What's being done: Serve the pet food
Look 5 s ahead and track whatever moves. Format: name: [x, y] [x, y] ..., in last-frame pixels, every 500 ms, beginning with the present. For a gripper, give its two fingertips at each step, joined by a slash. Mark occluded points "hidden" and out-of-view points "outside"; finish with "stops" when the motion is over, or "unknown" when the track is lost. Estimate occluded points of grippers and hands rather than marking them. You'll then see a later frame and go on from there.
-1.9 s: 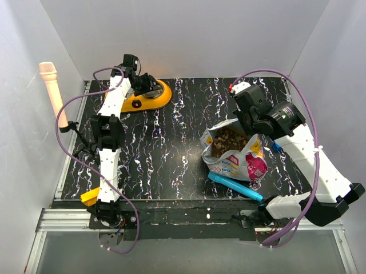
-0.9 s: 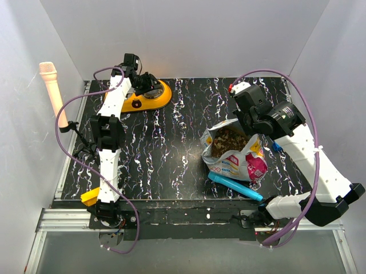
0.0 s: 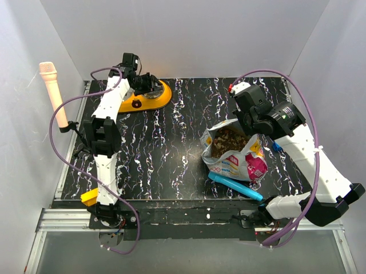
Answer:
metal scoop: [151, 88] [152, 86] [163, 78] [170, 100] [177, 122] [180, 133] [189, 135] [194, 133] [191, 130] [196, 135] [195, 135]
pet food bag: [233, 152] [234, 152] [235, 153] [225, 148] [214, 142] [209, 140] stops
robot's left gripper: [162, 89]/[161, 86] [159, 89]/[160, 85] [168, 98]/[168, 94] [175, 125]/[176, 122] [174, 142]/[175, 139] [167, 156]/[169, 153] [177, 151]/[180, 148] [186, 143]/[190, 140] [182, 149]/[186, 146] [188, 153]/[191, 150] [193, 154]/[196, 151]
robot's right gripper: [250, 126]/[251, 125] [251, 126]/[251, 126] [250, 127]/[251, 127] [242, 118]/[243, 118] [224, 110]/[225, 110] [218, 113]/[218, 112] [216, 113]/[217, 113] [214, 116]/[214, 115] [210, 117]/[211, 116] stops

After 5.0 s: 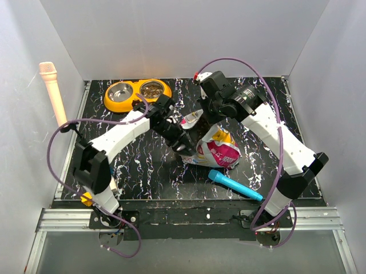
metal scoop: [196, 135] [193, 132] [193, 129] stops
robot's left gripper: [191, 155]/[194, 152] [193, 148]/[195, 144] [194, 143]/[196, 140] [191, 139]/[192, 136] [190, 141]/[191, 138] [190, 139]/[190, 136] [187, 142]/[188, 139] [189, 142]/[190, 139] [192, 142]/[193, 139] [194, 141]/[195, 138] [191, 141]/[192, 138]
robot's right gripper: [208, 118]/[209, 118] [207, 119]/[208, 119] [207, 118]/[208, 118] [209, 119]/[210, 119] [214, 116]/[215, 116] [217, 114]/[218, 114] [218, 115]/[218, 114] [220, 115]/[221, 114] [221, 115]/[222, 115] stops

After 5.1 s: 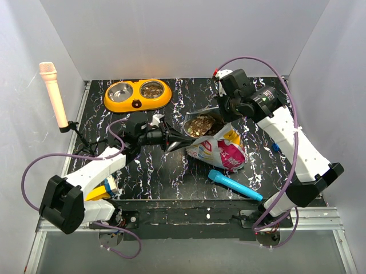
metal scoop: [194, 129] [191, 128] [189, 128] [188, 127] [184, 116] [181, 114] [168, 98] [153, 86] [139, 82] [130, 89] [124, 94]
pet food bag: [215, 141] [217, 142] [218, 141] [218, 140] [217, 140] [217, 140] [220, 142] [223, 146] stops
robot's left gripper: [190, 142]/[191, 138] [186, 143]/[187, 139] [184, 145]/[185, 141] [183, 145]/[184, 142] [183, 139]/[184, 136] [181, 137]/[182, 134] [173, 115]/[173, 112] [163, 99]/[163, 96] [150, 94]/[149, 92] [143, 98]/[143, 96] [141, 101]/[140, 98]
robot's right gripper: [224, 116]/[225, 116] [225, 117]/[226, 117] [229, 115]/[229, 115] [230, 113]/[231, 113] [231, 113]/[232, 112] [232, 113]/[233, 113] [234, 115]/[234, 115] [237, 121]/[238, 121] stops

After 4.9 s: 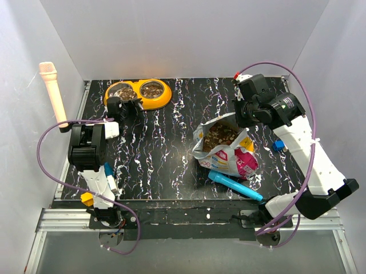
metal scoop: [125, 94] [123, 93] [124, 91] [124, 90] [124, 90] [124, 90] [123, 91] [121, 91] [121, 91] [121, 89] [121, 86]
robot's left gripper: [141, 101]/[140, 99] [139, 97]/[138, 94] [140, 95]/[138, 92] [141, 93]/[140, 91] [141, 92]/[139, 90] [140, 92]/[138, 90] [140, 91]/[139, 88] [137, 93]/[136, 91] [135, 93]/[134, 90] [135, 90]/[134, 88] [136, 89]/[135, 87]

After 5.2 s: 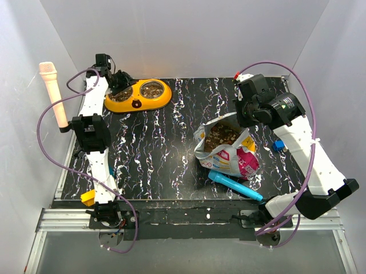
metal scoop: [121, 84] [121, 83] [121, 81] [120, 92] [121, 88] [139, 93] [161, 102] [187, 126] [207, 151] [207, 141] [212, 138]
robot's left gripper: [135, 84]/[134, 82] [135, 82]/[134, 80] [135, 80]/[134, 78] [136, 92]/[135, 89] [135, 83]/[134, 81] [156, 95]/[155, 92] [166, 117]/[167, 114] [175, 150]/[177, 147] [196, 170]/[198, 168] [192, 159]/[195, 157] [205, 153]/[208, 153]
robot's right gripper: [241, 121]/[242, 121] [241, 121]/[242, 121] [241, 121]/[242, 121] [240, 122]/[241, 121] [240, 122]/[241, 122] [240, 122]/[241, 122] [240, 121]/[241, 121] [240, 118]/[241, 118] [234, 118]/[234, 117] [234, 120]/[235, 119] [231, 122]/[232, 122]

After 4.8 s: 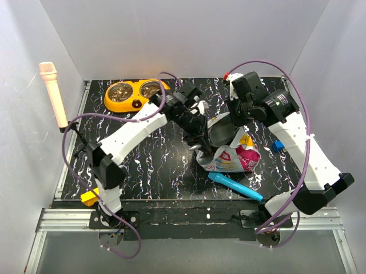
metal scoop: [218, 135] [203, 141] [201, 136] [204, 136] [212, 138] [216, 134] [216, 135] [217, 134] [215, 132] [214, 130] [210, 131]
pet food bag: [228, 146] [222, 150] [214, 151] [213, 151] [223, 152] [228, 151] stops
blue toy microphone: [234, 184] [233, 189] [230, 201] stops
robot's left gripper: [207, 152]/[210, 151] [190, 153]/[193, 151] [191, 151]/[194, 148] [200, 153]/[202, 151] [214, 152]/[216, 150] [217, 151]/[218, 148] [209, 151]/[211, 149] [211, 150]/[212, 148] [212, 147]/[213, 144] [208, 143]/[209, 140] [203, 146]/[204, 143]
robot's right gripper: [232, 121]/[233, 120] [225, 126]/[226, 126] [219, 126]/[219, 126] [219, 126]/[220, 125] [224, 127]/[225, 127] [236, 124]/[237, 123] [241, 122]/[242, 122] stops

